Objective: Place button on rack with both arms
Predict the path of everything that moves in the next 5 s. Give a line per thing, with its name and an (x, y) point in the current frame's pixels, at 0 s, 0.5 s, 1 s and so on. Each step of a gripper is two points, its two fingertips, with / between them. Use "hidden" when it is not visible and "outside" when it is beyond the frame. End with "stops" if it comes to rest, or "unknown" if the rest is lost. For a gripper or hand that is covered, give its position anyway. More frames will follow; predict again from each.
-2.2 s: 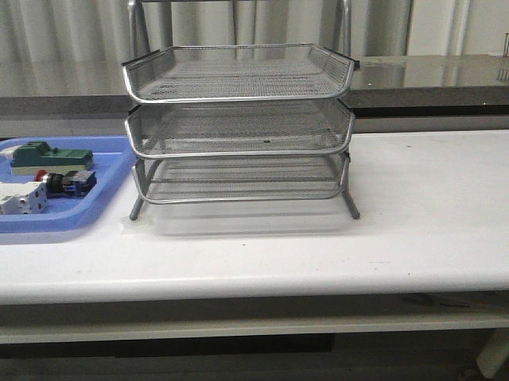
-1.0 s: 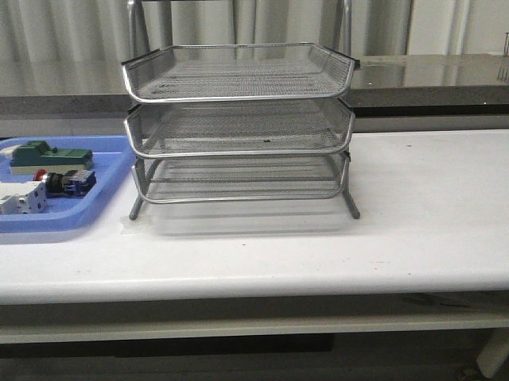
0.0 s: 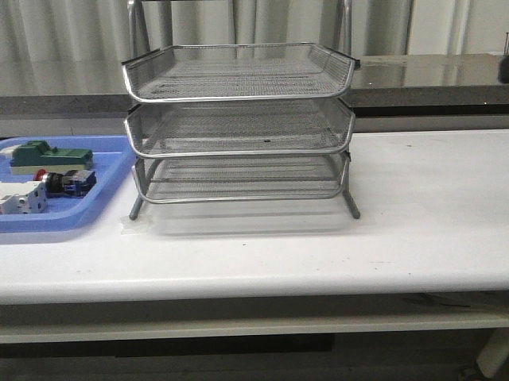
silver mesh tray: (239, 128) (239, 128) (239, 128) (239, 128) (239, 127) (237, 129) (236, 145) (237, 163) stops
robot's right gripper: (503, 74)/outside (368, 112)/(384, 136) (337, 120)/(354, 148) (321, 123)/(336, 148) (322, 137)/(328, 148) (321, 148)/(325, 155) (338, 177)/(343, 186) (360, 221)/(367, 232) (355, 214)/(384, 257) (388, 193)/(426, 230) outside

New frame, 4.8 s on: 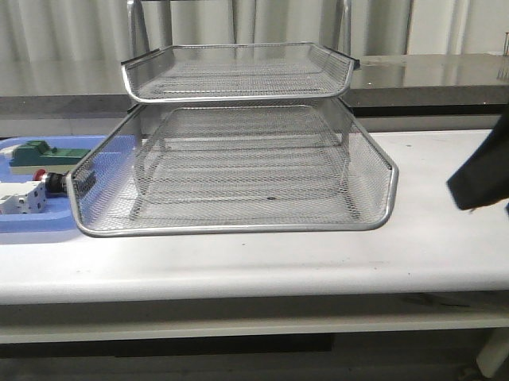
robot's left gripper: outside outside outside outside outside outside outside outside outside outside outside/(13, 101)
robot's right gripper: (460, 195)/(507, 223) outside outside stops

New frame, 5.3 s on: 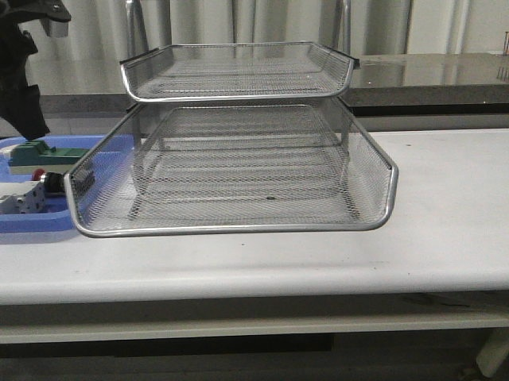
red-capped push button: (65, 183) (65, 183) (65, 183) (65, 183) (65, 177) (37, 130) hidden hidden hidden (226, 108) (233, 139)
robot's left gripper: (27, 107)/(37, 133) (45, 142)/(52, 167) (56, 164)/(61, 190) (69, 173)/(74, 199) (73, 181)/(76, 194) (41, 128)/(46, 138) outside/(4, 43) outside outside (248, 101)/(253, 113) (251, 140)/(257, 154)

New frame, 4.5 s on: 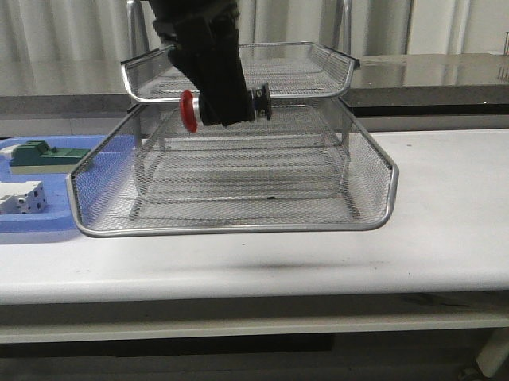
red-capped push button: (226, 108) (233, 139) (238, 158) stops
robot's left gripper: (248, 101)/(253, 113) (251, 140)/(257, 154) (249, 134)/(261, 162) (166, 7)/(192, 17) outside outside outside outside stops

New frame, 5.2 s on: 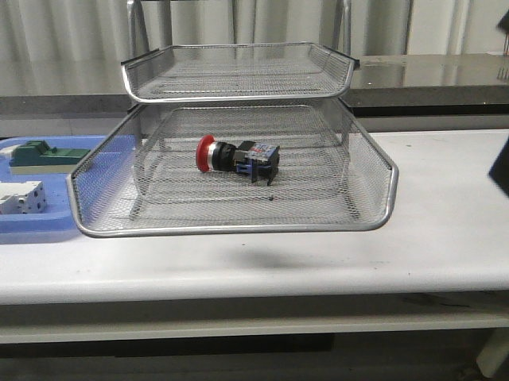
red-capped push button: (238, 158) (238, 158) (238, 158) (241, 139) (242, 118) stops
silver mesh tray: (235, 165) (235, 165) (235, 165) (238, 148) (238, 128) stops
robot's right gripper: (507, 189)/(507, 189) (353, 318)/(353, 318) (297, 303)/(297, 303) (271, 251)/(271, 251) (286, 172)/(286, 172) (298, 161)/(298, 161) (414, 84)/(414, 84) outside outside outside outside

